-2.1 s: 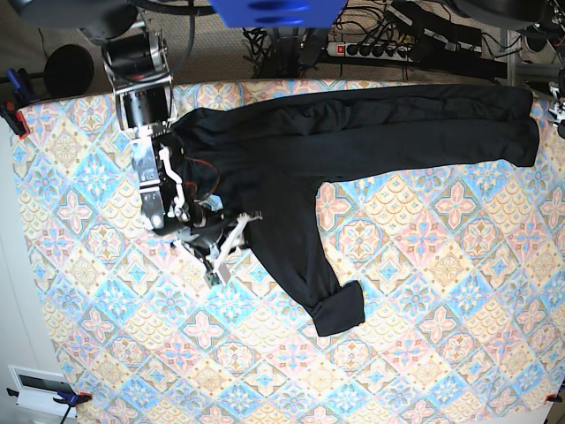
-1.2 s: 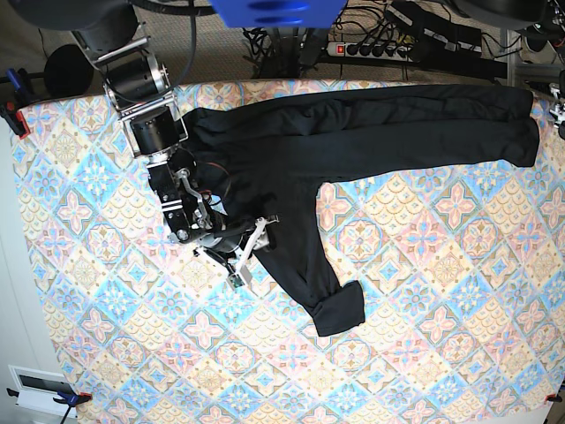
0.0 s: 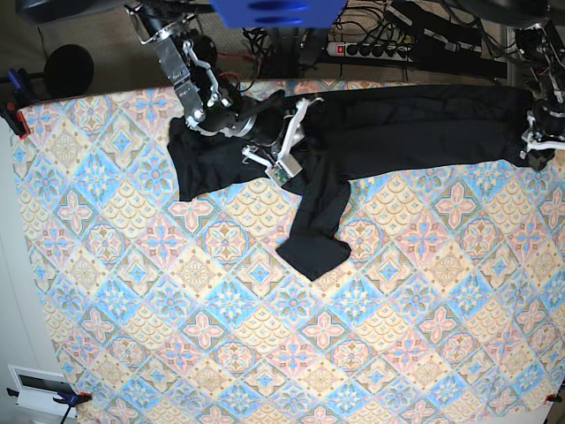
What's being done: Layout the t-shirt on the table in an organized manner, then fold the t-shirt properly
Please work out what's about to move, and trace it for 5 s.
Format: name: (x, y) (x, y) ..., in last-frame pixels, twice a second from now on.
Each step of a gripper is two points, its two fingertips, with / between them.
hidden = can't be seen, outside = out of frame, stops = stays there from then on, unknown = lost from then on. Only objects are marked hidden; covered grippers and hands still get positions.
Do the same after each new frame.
black long-sleeve t-shirt: (337, 151) (338, 150) (338, 149) (338, 149) (338, 149) (338, 149) (338, 149) (338, 149) (339, 149) (343, 147) (350, 143)
robot's left gripper: (542, 163)/(534, 170) (508, 203)/(496, 207) (442, 234)/(429, 232) (351, 263)/(337, 257) (323, 253)/(317, 250) (365, 277)/(364, 276) (349, 259)/(341, 256) (336, 262)/(316, 254) (308, 249)/(307, 249) (360, 270)/(360, 270) (472, 222)/(472, 222)
robot's right gripper: (318, 147)/(318, 147) (324, 127)/(324, 128) (325, 115)/(319, 123) (305, 141)/(294, 152) (305, 144)/(294, 156) (292, 160)/(280, 171) stops

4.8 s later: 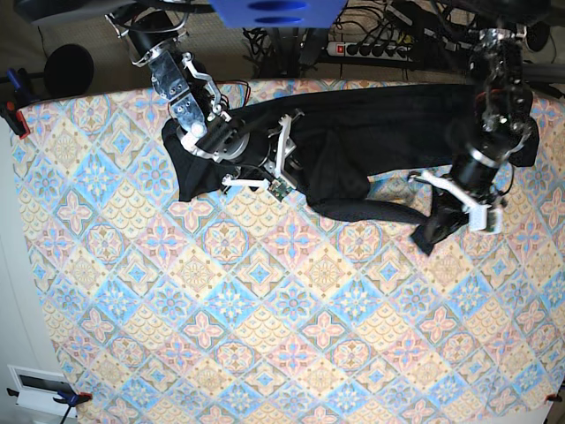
black long-sleeve t-shirt: (347, 144) (354, 142) (357, 138) stops
robot's left gripper: (425, 241)/(424, 241) (540, 204)/(539, 204) outside outside (538, 148)/(538, 148) (552, 141)/(541, 147) (549, 130)/(536, 137) (534, 130)/(518, 133) (552, 128)/(536, 130) (541, 135)/(525, 138) (516, 130)/(501, 133)

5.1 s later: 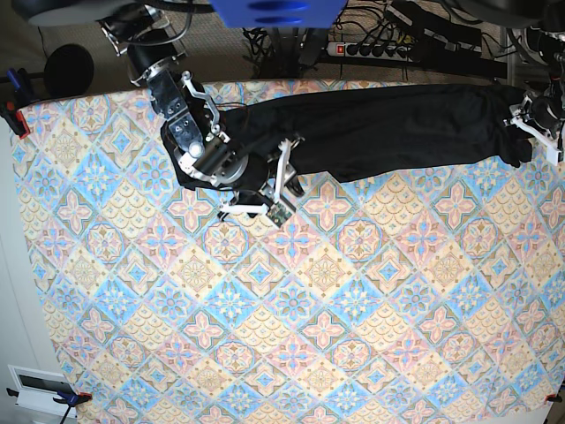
black long-sleeve t-shirt: (353, 136) (352, 137) (354, 143) (362, 146) (348, 146) (344, 145) stops
robot's left gripper: (516, 131)/(502, 133) (511, 143)/(508, 143) (533, 185)/(530, 186) (534, 177)/(532, 178) (469, 175)/(466, 175) (406, 173)/(403, 172) (415, 177)/(402, 173) (463, 174)/(450, 174) (414, 162)/(404, 160) (392, 159)/(383, 156) (396, 161)/(387, 158)
robot's right gripper: (295, 186)/(283, 198) (294, 181)/(282, 192) (295, 183)/(283, 195) (264, 194)/(251, 203) (241, 184)/(227, 192) (231, 188)/(217, 196) (225, 190)/(211, 197) (191, 178)/(177, 181) (198, 157)/(176, 160) (216, 131)/(195, 135) (243, 121)/(224, 126)

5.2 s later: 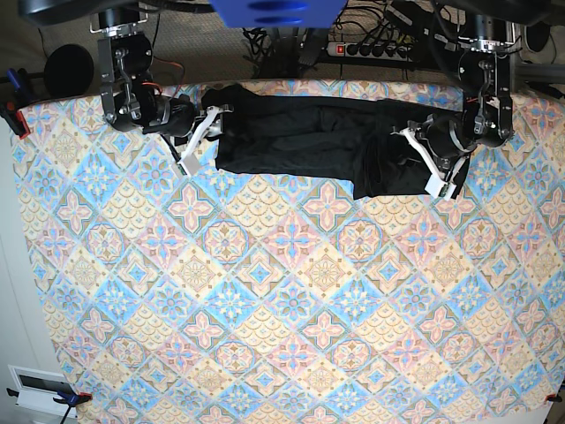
black long-sleeve t-shirt: (341, 144) (341, 144) (343, 144) (341, 142) (329, 146) (308, 155) (288, 163) (302, 162) (310, 162) stops
robot's left gripper: (397, 161)/(388, 158) (397, 162)/(388, 159) (433, 179)/(424, 178) (462, 190)/(454, 190) (466, 193)/(457, 193) (429, 176)/(419, 174) (383, 166)/(373, 162) (377, 170)/(368, 167) (374, 170)/(365, 167) stops
robot's right gripper: (242, 122)/(223, 127) (251, 122)/(233, 126) (255, 137)/(247, 138) (253, 128)/(251, 128) (191, 158)/(189, 157) (153, 189)/(151, 189) (217, 205)/(215, 206) (296, 191)/(294, 192) (321, 206)/(319, 207) (351, 167)/(346, 171) (305, 183)/(294, 191)

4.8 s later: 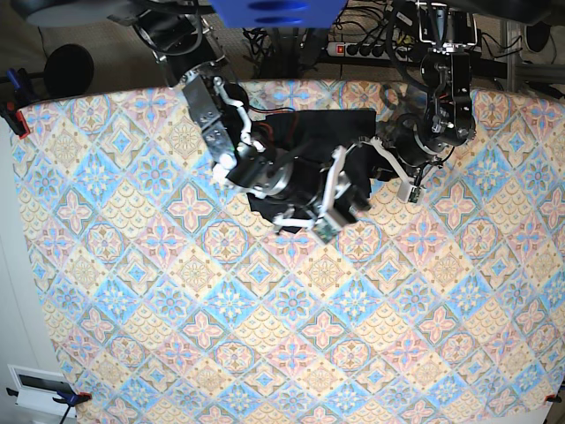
robot's left gripper: (372, 171)/(363, 169) (373, 172)/(363, 169) (373, 172)/(363, 170) (373, 174)/(363, 171) (373, 176)/(364, 174) (409, 183)/(400, 182) (442, 189)/(433, 191) (423, 194)/(414, 195) (382, 223)/(373, 224) (385, 217)/(378, 217) (382, 198)/(365, 197)
robot's right gripper: (354, 202)/(343, 212) (269, 211)/(256, 217) (272, 199)/(252, 207) (273, 201)/(256, 210) (306, 197)/(306, 198) (374, 127)/(374, 128) (360, 117)/(358, 122) (331, 159)/(328, 164) (317, 136)/(314, 140) (313, 140)/(310, 144) (314, 140)/(311, 144)

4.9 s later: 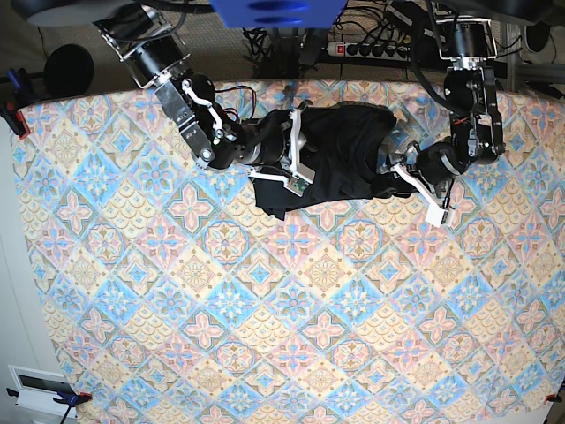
black long-sleeve t-shirt: (321, 156) (321, 156) (321, 156) (320, 157) (320, 158) (320, 159) (321, 157) (317, 156) (315, 157) (311, 159) (297, 165)
robot's left gripper: (389, 196)/(372, 194) (361, 223)/(360, 223) (363, 219)/(361, 219) (393, 188)/(378, 191) (364, 203)/(357, 206) (366, 219)/(365, 219) (391, 213)/(379, 216) (369, 164)/(365, 163) (344, 138)/(339, 137) (347, 154)/(341, 153) (321, 180)/(316, 178)
robot's right gripper: (314, 140)/(310, 144) (314, 139)/(311, 143) (310, 143)/(306, 147) (305, 146)/(302, 150) (305, 145)/(302, 150) (305, 146)/(302, 150) (310, 151)/(306, 155) (308, 195)/(304, 199) (284, 215)/(280, 219) (281, 193)/(277, 197) (245, 172)/(241, 176)

